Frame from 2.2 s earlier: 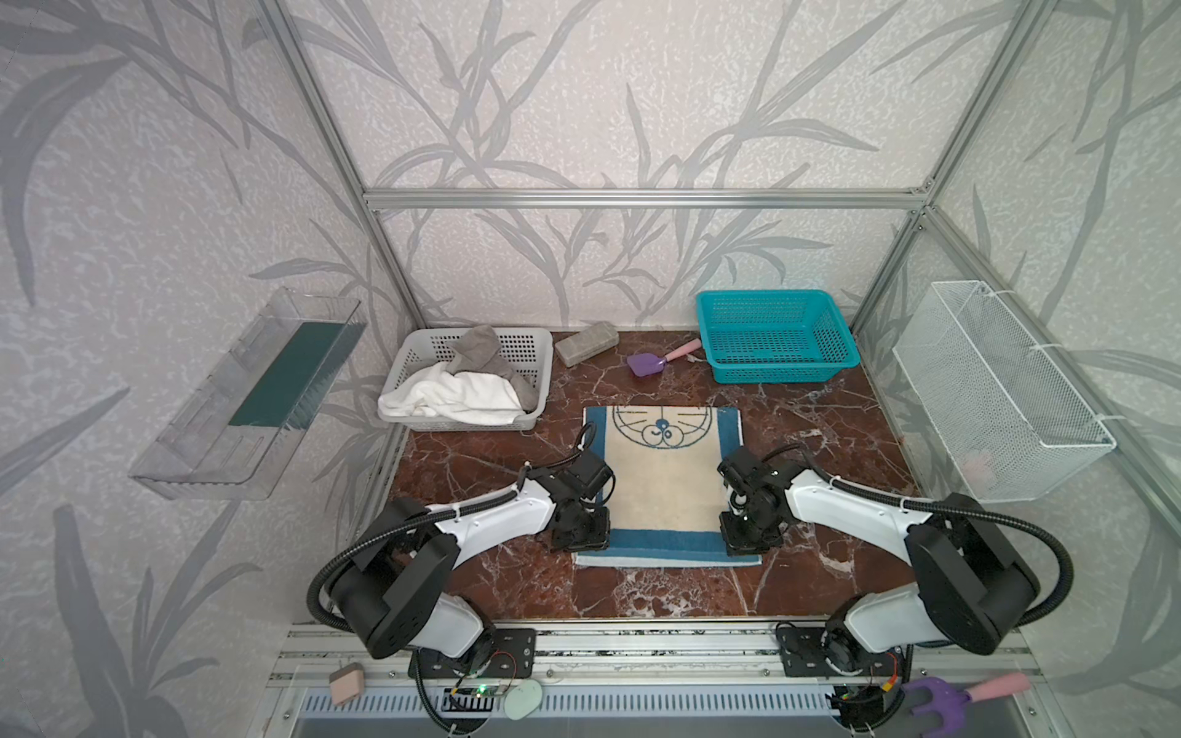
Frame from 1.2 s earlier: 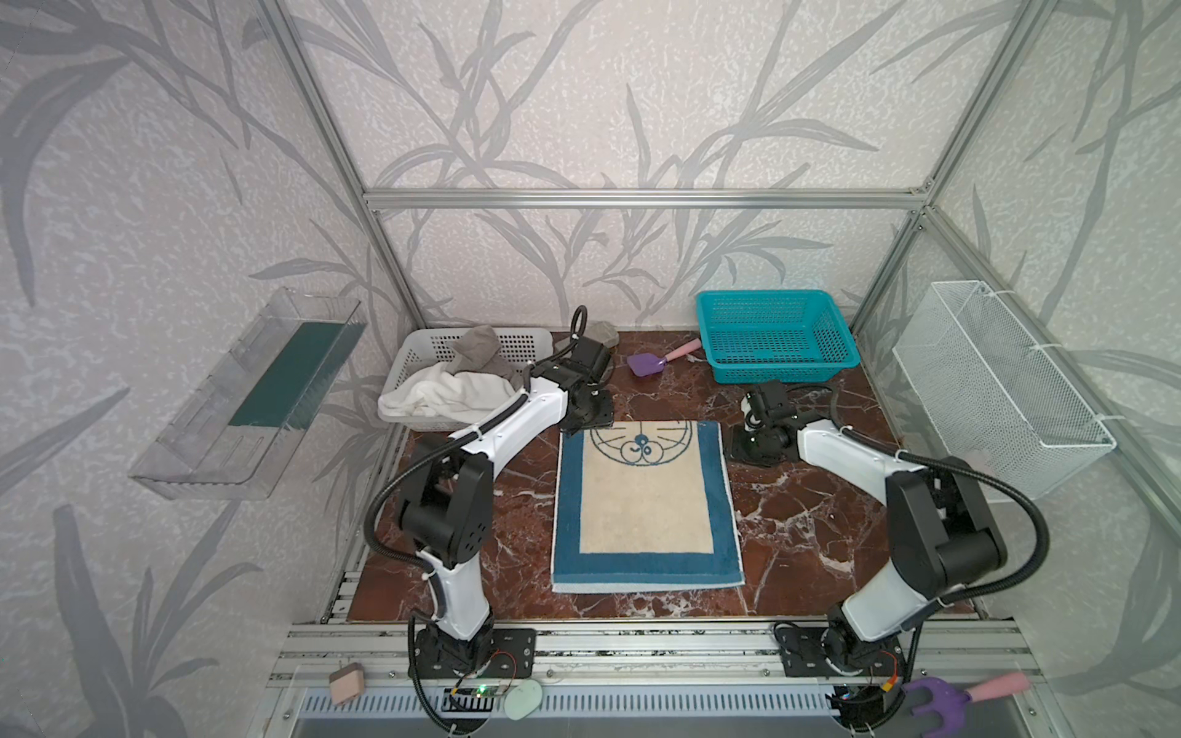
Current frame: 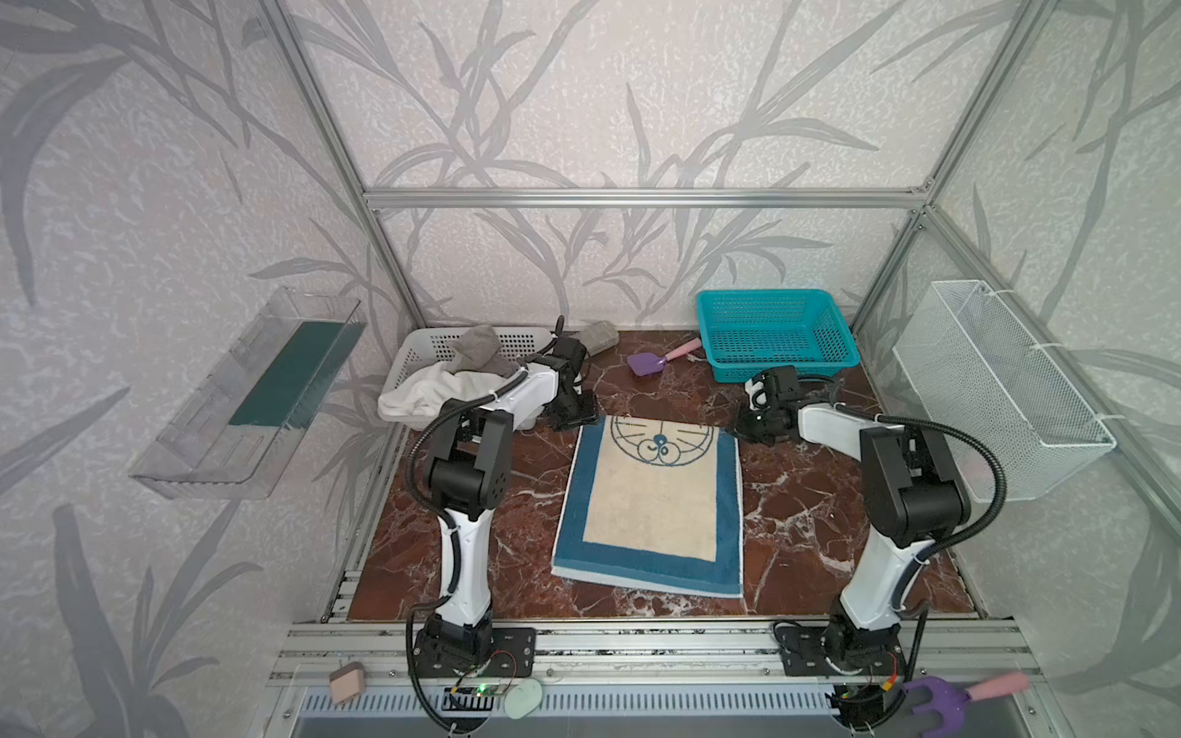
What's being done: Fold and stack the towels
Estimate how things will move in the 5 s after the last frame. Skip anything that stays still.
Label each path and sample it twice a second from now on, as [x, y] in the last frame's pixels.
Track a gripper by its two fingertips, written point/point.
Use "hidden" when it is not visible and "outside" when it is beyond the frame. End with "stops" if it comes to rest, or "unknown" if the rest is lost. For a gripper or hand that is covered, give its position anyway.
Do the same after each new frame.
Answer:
blue and beige patterned towel: [653, 500] [657, 500] [663, 493] [670, 468] [669, 453] [670, 465] [672, 478] [673, 487] [673, 491] stops
robot's left gripper: [576, 427]/[598, 423] [593, 422]/[613, 415] [606, 412]/[607, 411] [595, 389]/[595, 389] [592, 402]/[593, 402] [592, 426]/[592, 426] [590, 491]/[590, 491] [590, 460]/[590, 460] [586, 510]/[586, 510] [568, 500]/[579, 498] [605, 466]/[610, 466]
robot's right gripper: [727, 429]/[728, 429] [736, 434]/[750, 441] [742, 438]/[743, 438] [741, 384]/[742, 384] [739, 405]/[740, 406] [742, 428]/[743, 428] [752, 483]/[753, 483] [758, 463]/[759, 463] [757, 518]/[758, 518] [768, 477]/[790, 484] [703, 482]/[719, 483]

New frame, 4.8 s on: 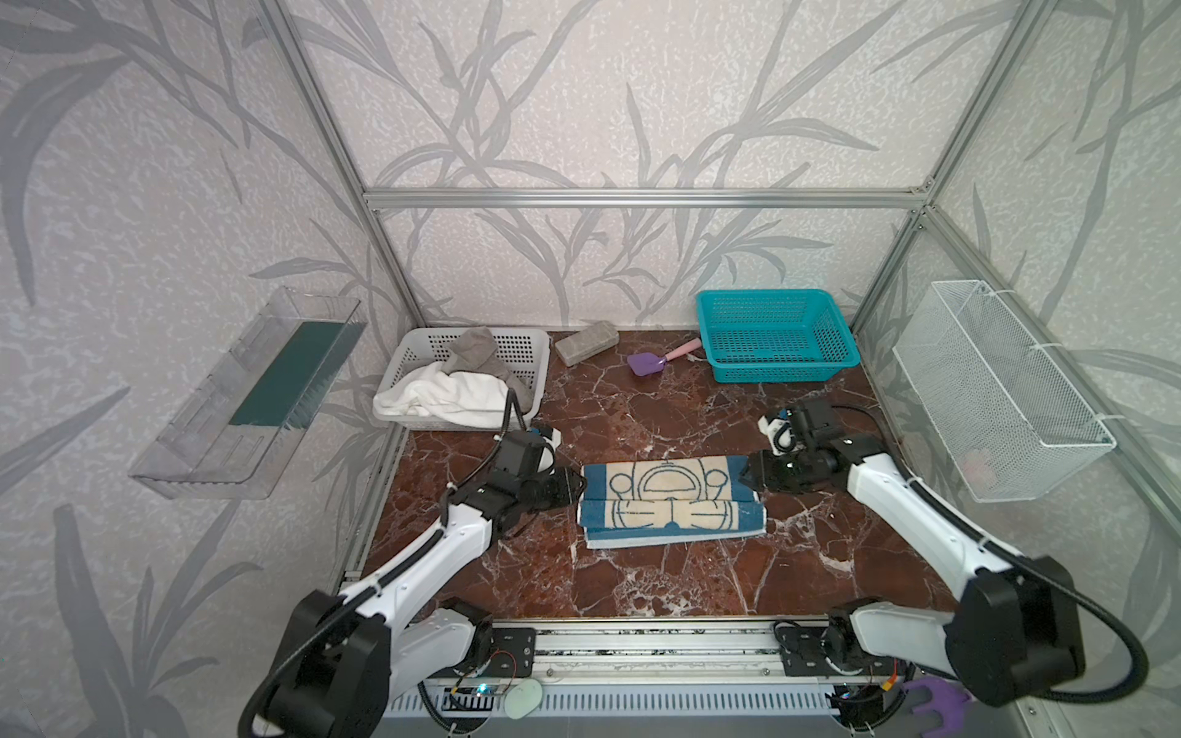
blue and beige patterned towel: [672, 500] [672, 500] [672, 503] [672, 504] [672, 504] [678, 474] [688, 425] [697, 376] [701, 402] [704, 427] [716, 404]
teal plastic basket: [775, 336] [775, 336] [775, 336] [775, 336] [775, 336] [775, 336] [775, 336] [775, 336] [790, 350] [806, 365] [816, 371]
robot's left gripper: [576, 486]/[588, 484] [616, 493]/[622, 493] [589, 536]/[602, 537] [578, 542]/[597, 536] [620, 513]/[634, 513] [676, 513]/[688, 515] [651, 511]/[663, 511] [614, 489]/[626, 488] [612, 500]/[624, 499] [616, 491]/[628, 490] [630, 460]/[642, 459]
robot's right gripper: [738, 479]/[760, 482] [690, 498]/[702, 499] [714, 518]/[730, 519] [752, 529]/[775, 536] [741, 503]/[770, 513] [724, 490]/[744, 499] [719, 479]/[721, 480] [723, 334]/[726, 334] [752, 376]/[755, 376] [752, 432]/[755, 432] [759, 375]/[761, 376]

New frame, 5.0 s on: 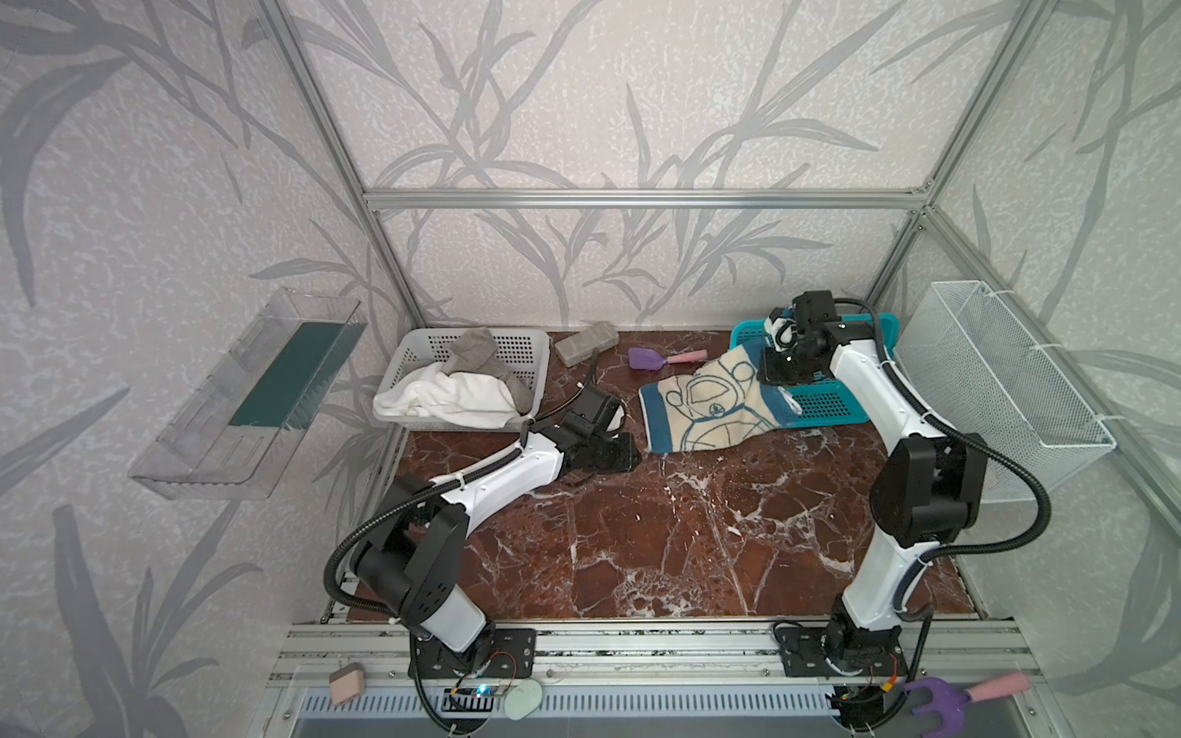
blue and beige patterned towel: [716, 404] [714, 363] [731, 445] [697, 487] [716, 438] [734, 390] [754, 392] [773, 407] [784, 417] stops
teal plastic basket: [816, 371] [792, 336] [786, 382] [766, 426] [772, 420] [779, 414] stops
robot's left gripper: [630, 460]/[642, 459] [633, 465]/[645, 463] [625, 470]/[637, 468] [608, 453]/[625, 450] [603, 457]/[621, 453] [600, 459]/[617, 456] [598, 465]/[616, 461] stops
robot's right gripper: [759, 376]/[761, 376] [748, 343]/[750, 344] [749, 414]/[751, 414] [723, 437]/[725, 438] [744, 375]/[747, 375] [769, 343]/[772, 344] [805, 370]/[807, 370] [812, 390]/[815, 390] [826, 390]/[830, 390] [821, 357]/[852, 351] [810, 410]/[819, 409]

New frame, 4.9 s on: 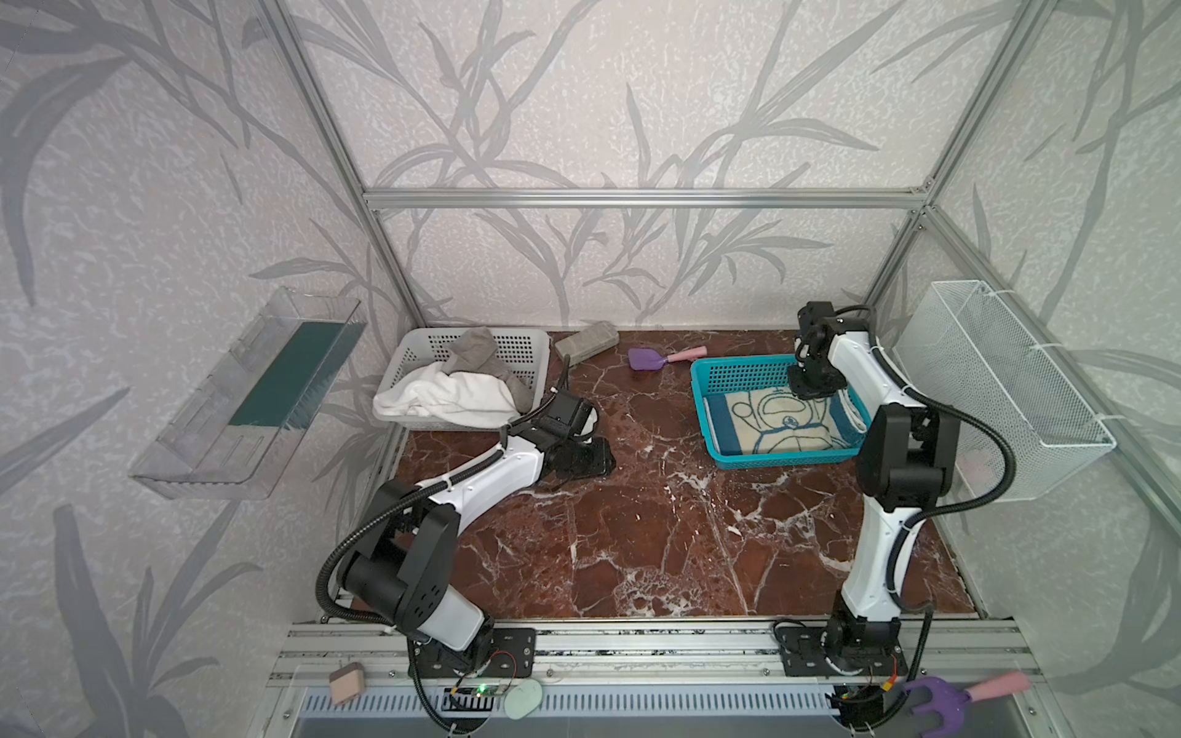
white towel: [445, 397] [445, 397] [445, 397] [445, 397] [445, 393] [469, 384] [476, 387] [520, 412] [563, 437] [607, 461] [607, 471]
gray towel: [484, 363] [484, 363] [484, 363] [484, 363] [484, 360] [522, 351] [533, 371] [530, 371] stops
robot's left gripper: [597, 467]/[615, 464] [584, 455]/[602, 452] [494, 365]/[520, 364] [494, 400]/[517, 403] [491, 378]/[491, 378] [470, 315]/[472, 315] [477, 372]/[512, 373] [498, 362]/[498, 362] [526, 205]/[526, 205] [577, 286]/[581, 286] [581, 450]/[601, 443]
robot's right gripper: [807, 397]/[816, 396] [819, 383]/[828, 383] [774, 356]/[789, 359] [718, 377]/[732, 377] [700, 377]/[712, 380] [697, 351]/[710, 353] [704, 355]/[718, 356] [693, 360]/[708, 360] [716, 370]/[731, 370] [725, 402]/[740, 403] [695, 462]/[711, 461]

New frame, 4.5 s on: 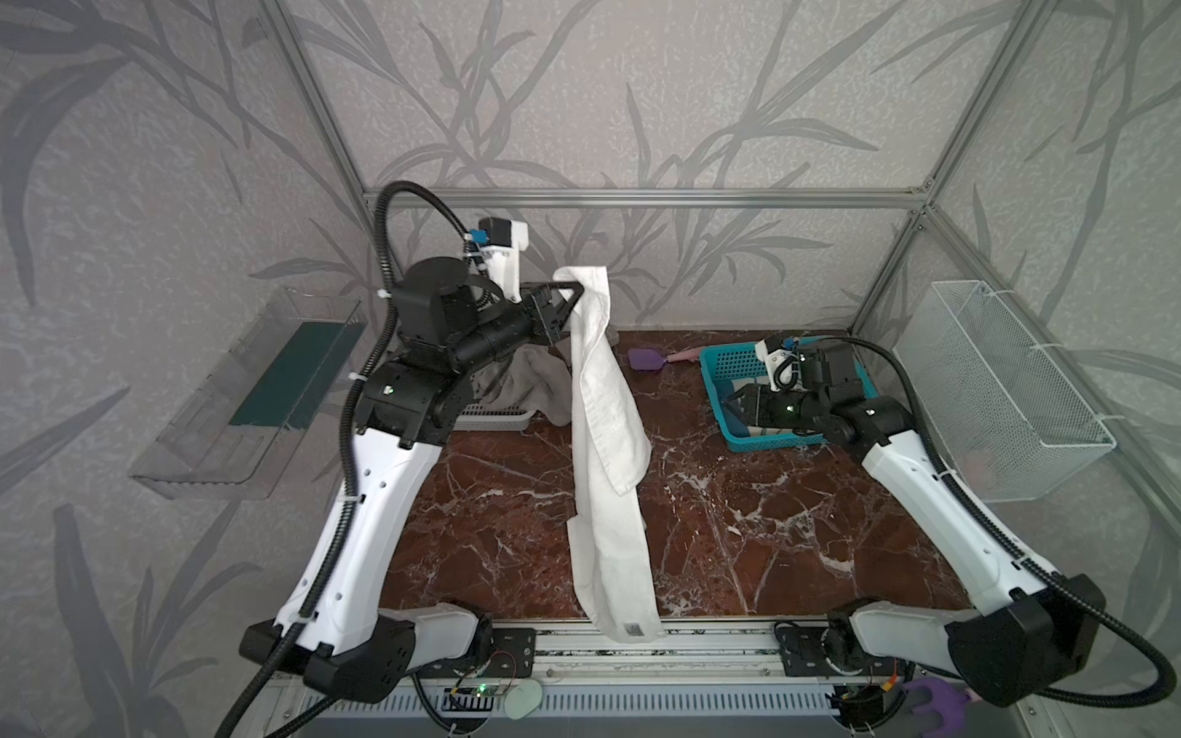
white towel: [607, 461] [607, 471] [607, 481] [605, 489] [598, 495] [591, 500] [582, 506] [574, 511] [574, 515] [576, 509] [619, 441]
robot's left gripper: [577, 286]/[581, 286] [581, 450]/[601, 443] [619, 533]/[637, 536] [558, 513]/[580, 509] [534, 469]/[559, 467] [630, 437]/[653, 444] [592, 485]/[615, 490] [591, 466]/[617, 470] [645, 419]/[668, 425] [658, 420]/[658, 420] [637, 328]/[637, 328]
robot's right gripper: [725, 402]/[740, 403] [695, 462]/[711, 461] [665, 447]/[684, 444] [651, 475]/[667, 470] [666, 540]/[688, 532] [690, 558]/[714, 558] [702, 556]/[704, 555] [680, 546]/[703, 543] [680, 552]/[705, 550] [672, 545]/[673, 545] [718, 469]/[719, 469]

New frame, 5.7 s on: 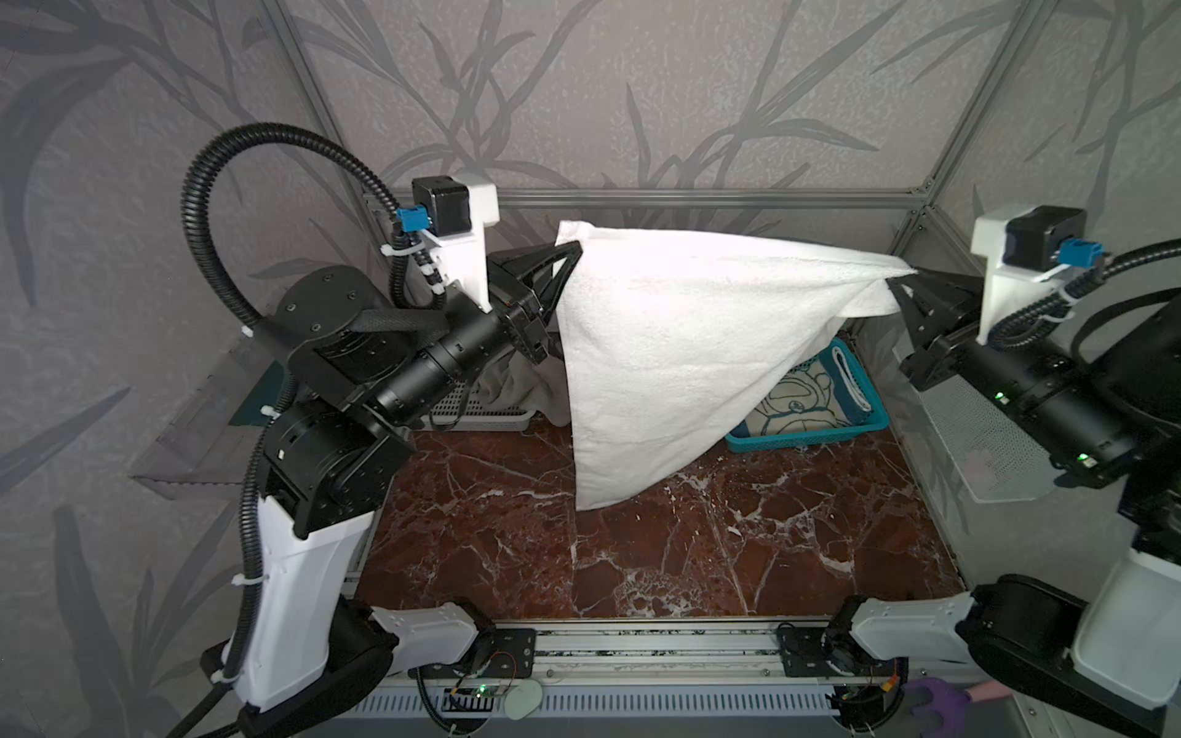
white towel: [690, 339] [701, 376] [662, 410] [648, 404] [643, 403] [645, 405] [642, 412] [629, 431] [629, 446] [633, 471] [633, 493]
robot's left gripper: [577, 243]/[577, 243] [552, 211]/[552, 211] [544, 247]/[544, 247] [552, 286]/[552, 286] [530, 256]/[530, 256] [457, 241]/[458, 242] [498, 242]/[498, 242] [532, 289]/[533, 289] [540, 343]/[540, 343] [564, 445]/[564, 445] [569, 502]/[569, 502]
robot's right gripper: [892, 269]/[895, 268] [909, 251]/[911, 249] [776, 261]/[778, 260] [717, 290]/[718, 289] [738, 271]/[739, 271] [851, 256]/[852, 254] [789, 263]/[791, 262] [713, 299]/[714, 299] [698, 321]/[699, 320] [706, 450]/[707, 450] [706, 516]/[707, 516]

